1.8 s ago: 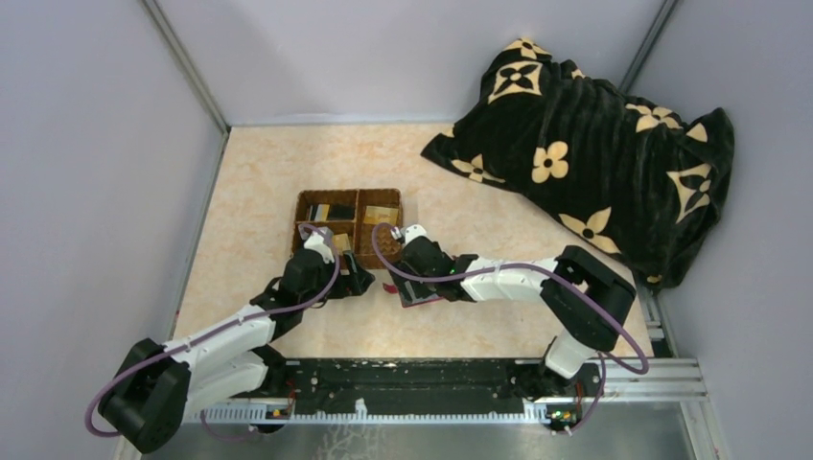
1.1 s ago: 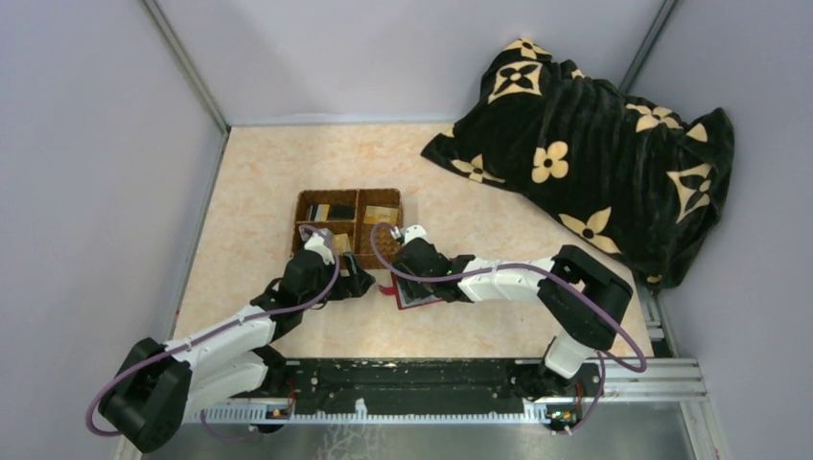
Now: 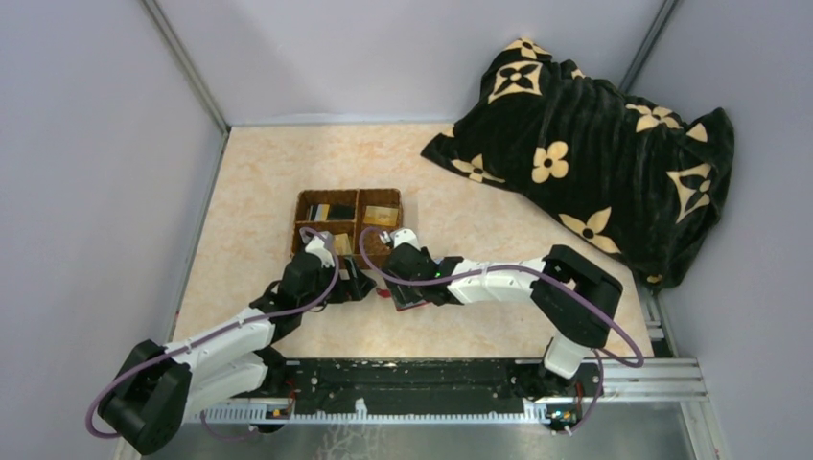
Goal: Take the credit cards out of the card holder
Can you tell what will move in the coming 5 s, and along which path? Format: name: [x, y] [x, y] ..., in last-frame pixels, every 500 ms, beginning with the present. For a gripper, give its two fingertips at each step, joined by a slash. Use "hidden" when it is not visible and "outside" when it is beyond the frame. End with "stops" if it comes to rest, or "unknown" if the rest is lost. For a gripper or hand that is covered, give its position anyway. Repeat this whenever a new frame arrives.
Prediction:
red card holder: [418, 287] [418, 287] [409, 291] [407, 296] [403, 299] [402, 303] [407, 304] stops
robot's left gripper: [348, 283]/[374, 282] [347, 284]/[373, 283] [348, 284]/[374, 283] [361, 268]/[373, 269] [382, 279]/[389, 279] [393, 292]/[399, 292] [400, 298]/[407, 298] [410, 290]/[418, 290] [384, 272]/[395, 273] [351, 292]/[367, 290] [346, 297]/[366, 293]
robot's right gripper: [398, 295]/[419, 284] [402, 291]/[416, 284] [407, 288]/[407, 288] [408, 293]/[408, 293] [405, 296]/[405, 296] [401, 299]/[401, 299] [406, 302]/[414, 299] [422, 294]/[433, 290] [408, 299]/[428, 291] [385, 305]/[408, 293] [387, 310]/[410, 298]

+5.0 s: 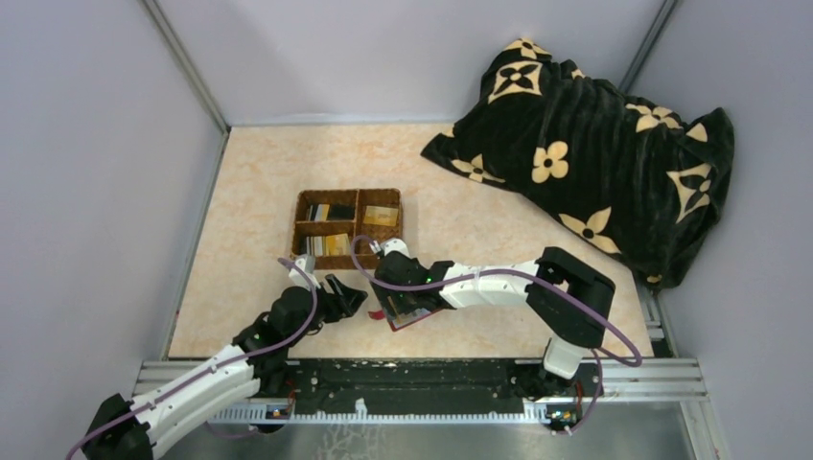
red card holder: [412, 304] [407, 306] [404, 311] [401, 315] [397, 318] [407, 315] stops
robot's left gripper: [346, 297]/[366, 293] [346, 298]/[366, 294] [350, 296]/[368, 293] [369, 288]/[386, 287] [377, 282]/[391, 283] [377, 282]/[391, 282] [383, 288]/[397, 287] [395, 300]/[409, 299] [397, 302]/[411, 300] [396, 307]/[411, 304] [393, 310]/[410, 306]
robot's right gripper: [388, 310]/[410, 298] [385, 310]/[405, 300] [388, 312]/[403, 305] [396, 307]/[399, 306] [408, 305]/[408, 305] [421, 304]/[423, 304] [433, 295]/[435, 295] [431, 297]/[431, 297] [429, 303]/[429, 303] [424, 302]/[424, 302] [422, 302]/[422, 302]

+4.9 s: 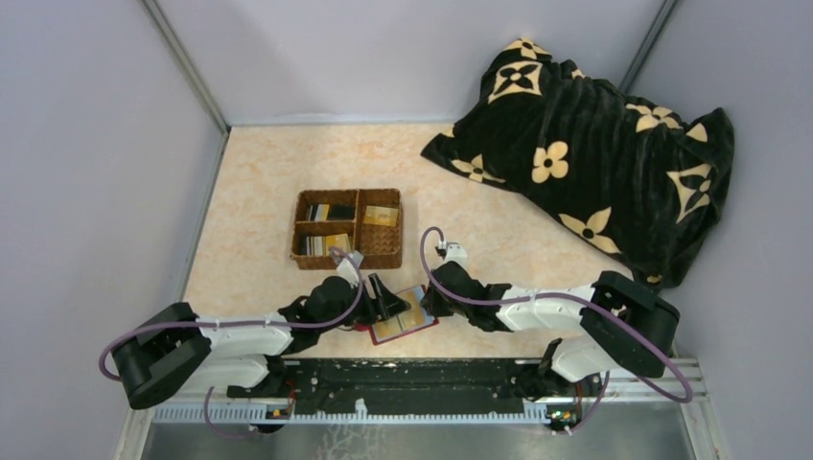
robot's left gripper: [394, 309]/[410, 305] [399, 309]/[415, 304] [398, 313]/[399, 312] [398, 312]/[406, 309] [402, 312]/[406, 310] [406, 312]/[406, 312] [400, 314]/[400, 314] [396, 311]/[396, 311] [391, 313]/[394, 312] [395, 313]/[404, 308] [402, 312]/[408, 307]

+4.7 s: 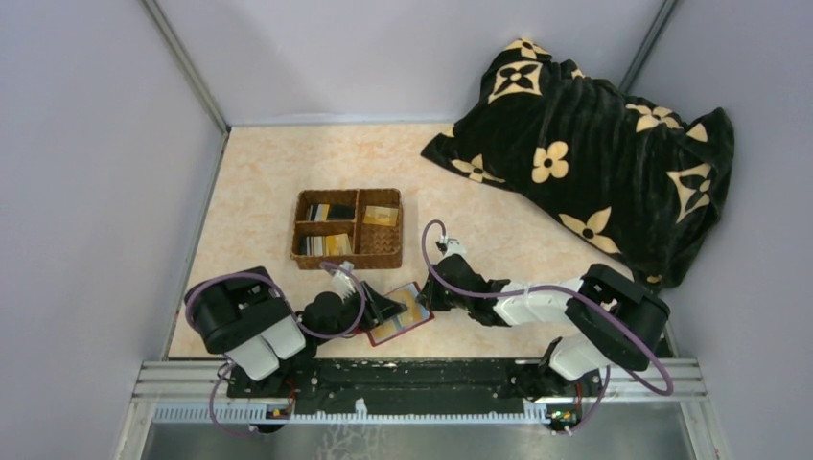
robot's right gripper: [418, 299]/[418, 299] [418, 299]/[418, 299] [418, 299]/[418, 299] [417, 299]/[417, 299] [418, 298]/[418, 298] [425, 296]/[425, 296] [430, 295]/[430, 295] [430, 295]/[430, 295] [428, 294]/[428, 294] [428, 294]/[428, 294] [446, 298]/[446, 298]

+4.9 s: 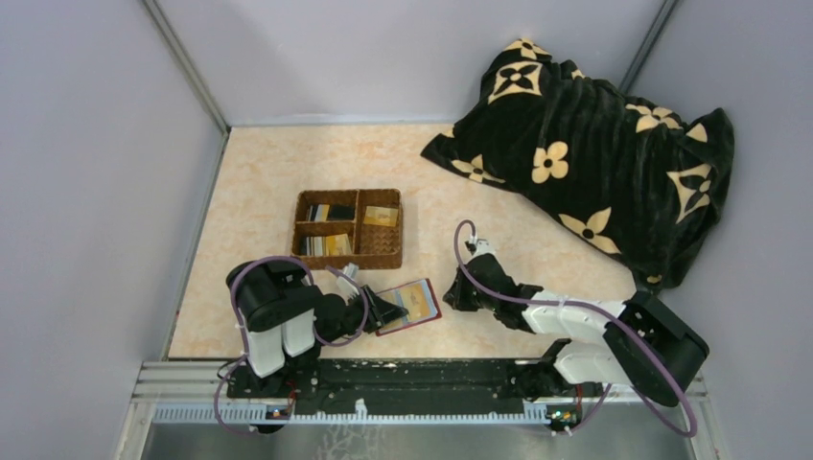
robot's right gripper: [445, 297]/[445, 297] [436, 298]/[436, 298] [434, 304]/[434, 304] [433, 305]/[433, 305] [430, 305]/[430, 305] [427, 302]/[427, 302] [425, 301]/[425, 301] [427, 299]/[427, 299] [438, 299]/[438, 299] [427, 293]/[427, 293] [423, 300]/[423, 300]

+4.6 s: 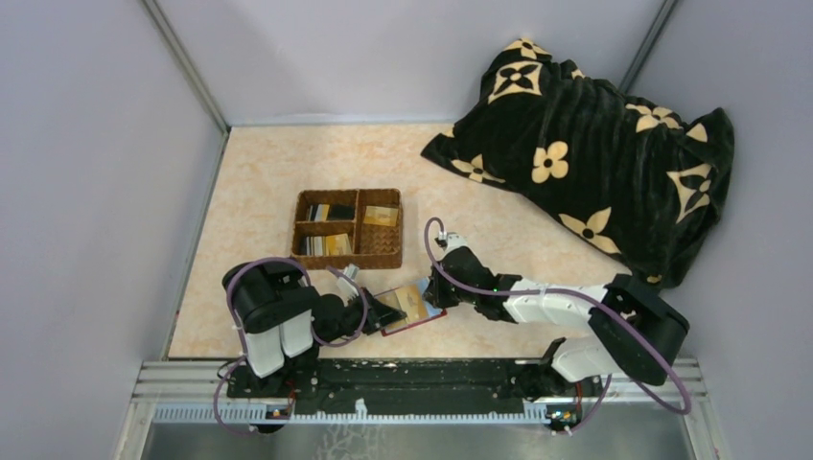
red card holder: [412, 306] [412, 306] [414, 304] [421, 299] [427, 295] [429, 295] stops
gold credit card: [412, 304] [412, 304] [412, 303] [412, 301] [413, 300] [416, 300] [419, 304] [435, 300] [444, 294] stops
robot's left gripper: [405, 315]/[405, 315] [405, 315]/[405, 315] [405, 314]/[405, 314] [405, 313]/[405, 313] [406, 311]/[406, 311] [409, 311]/[409, 311] [412, 315]/[412, 315] [430, 308]/[430, 308] [437, 303]/[437, 303] stops
robot's right gripper: [424, 296]/[424, 296] [423, 300]/[423, 300] [424, 299]/[424, 299] [432, 294]/[432, 294] [446, 289]/[446, 289] [446, 289]/[446, 289] [447, 273]/[455, 273] [445, 275]/[451, 273] [448, 285]/[453, 284] [451, 288]/[452, 288] [454, 293]/[454, 293]

